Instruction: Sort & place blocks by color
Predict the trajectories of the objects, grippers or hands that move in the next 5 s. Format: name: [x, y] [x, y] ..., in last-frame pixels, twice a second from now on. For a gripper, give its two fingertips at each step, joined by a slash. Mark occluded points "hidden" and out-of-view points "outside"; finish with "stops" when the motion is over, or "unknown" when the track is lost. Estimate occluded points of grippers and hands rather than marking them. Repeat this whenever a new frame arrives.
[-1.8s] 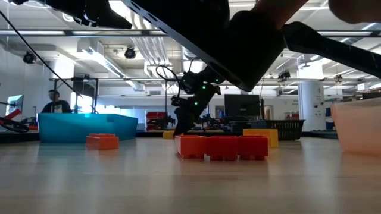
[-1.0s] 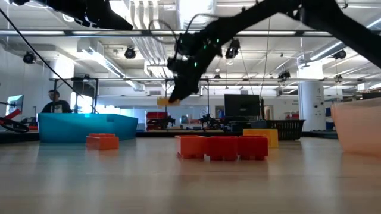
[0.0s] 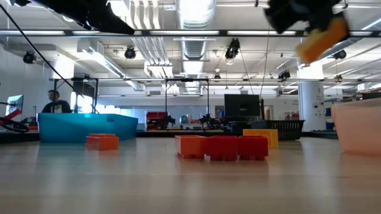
orange block: [102, 141] [102, 141] [102, 141] [102, 141] [102, 141] [102, 141] [102, 141] [104, 141] [123, 128] [177, 35] [181, 24]
robot's left gripper: [127, 28]/[133, 30] [127, 28]/[133, 29] [127, 28]/[133, 29] [127, 29]/[133, 29] [130, 28]/[135, 25] [126, 66]/[119, 59] [111, 112]/[88, 117] [116, 139]/[93, 146] [127, 129]/[119, 133] [179, 39]/[180, 37] [186, 25]/[187, 21]
robot's right gripper: [324, 33]/[329, 44] outside outside [307, 56]/[318, 66] [252, 43]/[261, 54] [256, 54]/[263, 62] [255, 54]/[261, 62] [255, 55]/[262, 62] [238, 58]/[242, 66] [210, 20]/[211, 27] [180, 5]/[185, 14]

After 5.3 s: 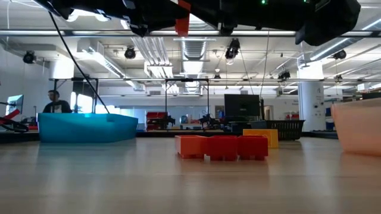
orange block: [183, 18] [182, 24] [178, 27] [183, 17] [193, 33] [214, 76] [248, 105] [268, 118] [274, 123] [277, 127] [279, 130]
robot's left gripper: [186, 19]/[187, 15] [184, 24]/[186, 20] [179, 31]/[181, 28] [187, 14]/[188, 8] [188, 16]/[189, 8] [160, 68]/[163, 69] [145, 84]/[150, 85] stops
robot's right gripper: outside/[183, 7] [179, 6]/[185, 14] [186, 9]/[193, 16] outside/[180, 8] outside/[176, 6] [192, 66]/[196, 66] [243, 104]/[249, 102] [261, 113]/[269, 110] [252, 106]/[264, 103] [236, 100]/[247, 101] [254, 98]/[267, 106]

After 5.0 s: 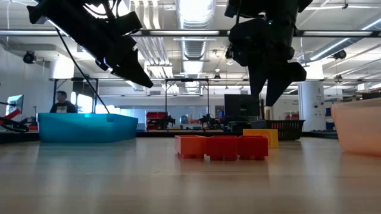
yellow block: [261, 139] [261, 139] [257, 138] [280, 121] [321, 94] [363, 67] hidden hidden hidden hidden hidden
robot's left gripper: [146, 83]/[151, 84] [146, 82]/[151, 84] [146, 82]/[151, 84] [146, 82]/[151, 84] [146, 82]/[151, 84] [146, 82]/[151, 84] [146, 82]/[151, 84] [146, 82]/[151, 84] [146, 82]/[151, 85] [152, 77]/[155, 76] [152, 56]/[146, 48]
robot's right gripper: [254, 98]/[267, 106] [254, 128]/[265, 130] [254, 143]/[260, 143] [257, 130]/[261, 131] [308, 82]/[313, 83] outside outside outside outside [361, 66]/[365, 68] [293, 49]/[294, 49]

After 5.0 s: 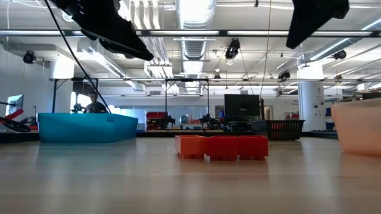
orange block: [191, 146] [191, 146] [191, 146] [191, 146] [192, 146] [192, 146] [193, 146] [194, 134] [195, 105] [196, 75] [190, 45]
red block: [222, 148] [222, 148] [222, 148] [222, 148] [223, 148] [224, 148] [226, 148] [227, 148] [229, 148] stops
robot's left gripper: [152, 56]/[146, 48] [154, 55]/[148, 45] [167, 44]/[157, 37] [168, 53]/[152, 49] [165, 73]/[134, 74] [193, 103]/[164, 110] [205, 121]/[178, 128] [205, 136]/[179, 141] [195, 141]/[180, 143] [199, 96]/[192, 99] [184, 32]/[184, 31]
robot's right gripper: [293, 49]/[294, 49] [283, 41]/[283, 42] [237, 25]/[237, 26] [235, 39]/[235, 40] [244, 34]/[244, 35] [244, 36]/[244, 37] [244, 37]/[244, 38] [245, 38]/[244, 39] [245, 38]/[244, 39] [240, 40]/[239, 41] [210, 19]/[210, 20]

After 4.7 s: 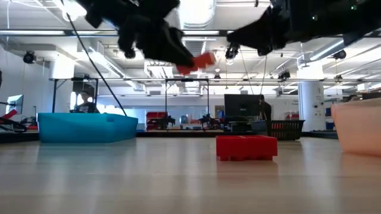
orange block: [196, 63] [186, 34] [177, 9] [177, 5] [179, 11] [231, 70] [279, 112] [290, 120] stops
robot's left gripper: [197, 65]/[193, 66] [180, 23]/[180, 20] [176, 11]/[177, 7] [177, 2]/outside [178, 1]/outside [160, 40]/[163, 37] [154, 46]/[160, 45] [154, 47]/[160, 45] [157, 46]/[160, 38] [153, 42]/[152, 32] [192, 56]/[192, 56]
robot's right gripper: [227, 37]/[227, 38] [199, 8]/[200, 10] outside outside outside [218, 71]/[222, 69] [270, 106]/[278, 103] [261, 103]/[275, 98] [238, 86]/[244, 89] [259, 41]/[253, 52] [235, 32]/[235, 32]

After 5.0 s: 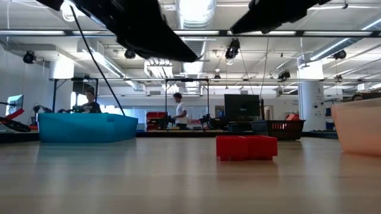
red block: [232, 148] [232, 148] [196, 147] [170, 146] [170, 146] [170, 146] [170, 146] [165, 146] [144, 109] [127, 80] hidden
robot's left gripper: [192, 56]/[192, 56] [236, 127]/[236, 127] [191, 133]/[191, 133] [142, 97]/[142, 97] [166, 108]/[166, 108] [163, 119]/[172, 116] [159, 138]/[185, 133] [159, 152]/[184, 149] [146, 122]/[154, 122] [120, 86]/[124, 88] [111, 115]/[117, 117]
robot's right gripper: [235, 32]/[235, 32] [243, 12]/[243, 12] [242, 11]/[242, 11] outside outside outside outside outside stops

